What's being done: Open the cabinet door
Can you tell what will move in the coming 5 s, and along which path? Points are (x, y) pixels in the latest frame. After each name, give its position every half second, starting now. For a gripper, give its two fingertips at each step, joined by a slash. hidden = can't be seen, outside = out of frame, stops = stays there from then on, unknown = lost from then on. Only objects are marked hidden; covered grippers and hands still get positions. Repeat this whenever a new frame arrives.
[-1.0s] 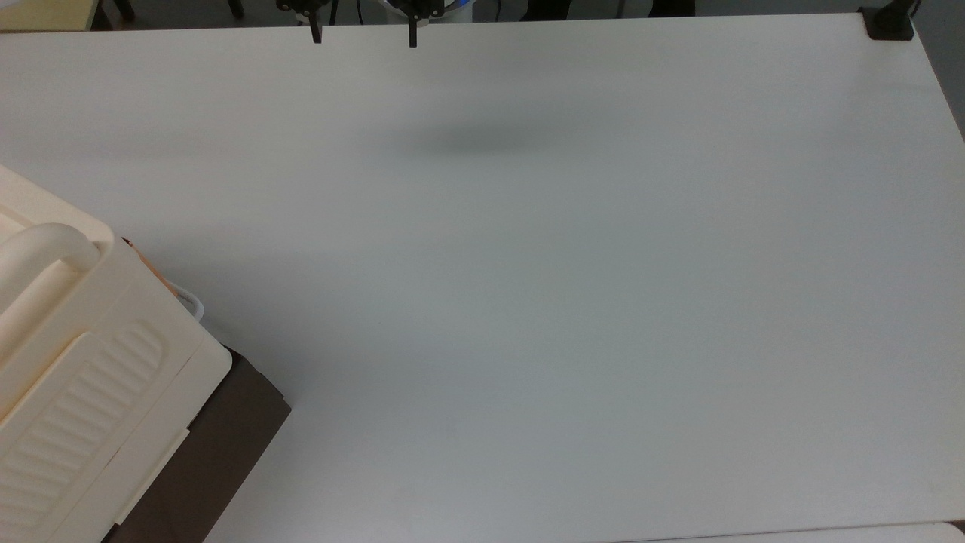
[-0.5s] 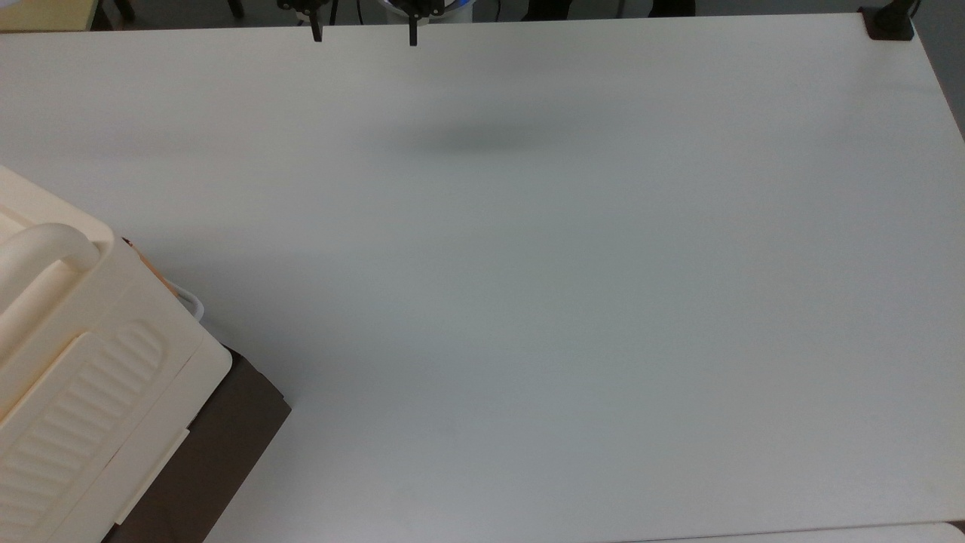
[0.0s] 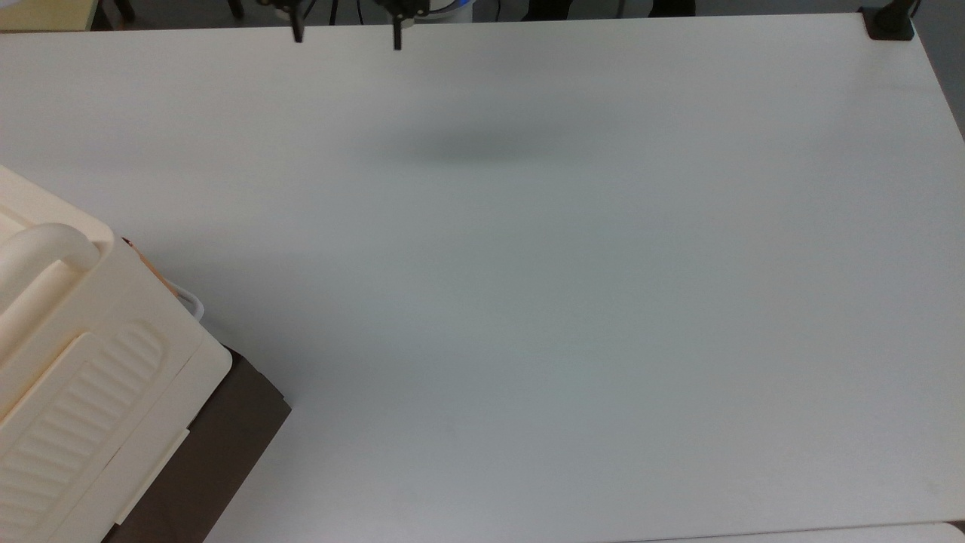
cream cabinet door: (63, 226) (63, 226) (63, 226) (63, 226) (63, 226) (63, 226) (62, 231) (63, 229) (84, 172) (87, 118) (69, 82)
gripper: (305, 38)/(395, 46) (237, 84)/(327, 111) (146, 152)/(223, 200) (113, 199)/(189, 251) (95, 224)/(171, 273) (121, 255)/(169, 285) (130, 267)/(148, 279) (136, 265)/(149, 273) (211, 164)/(246, 178) (241, 64)/(333, 79) (238, 20)/(337, 33)

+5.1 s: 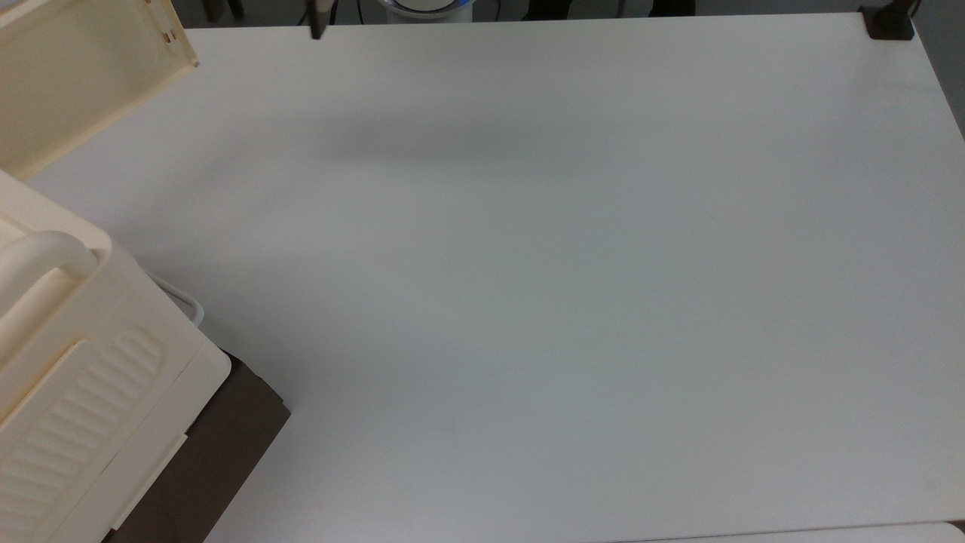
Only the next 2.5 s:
gripper: (224, 19)/(318, 35) (163, 18)/(246, 46) (178, 27)/(259, 53) (310, 54)/(398, 65) (342, 56)/(428, 65) (339, 56)/(425, 66)

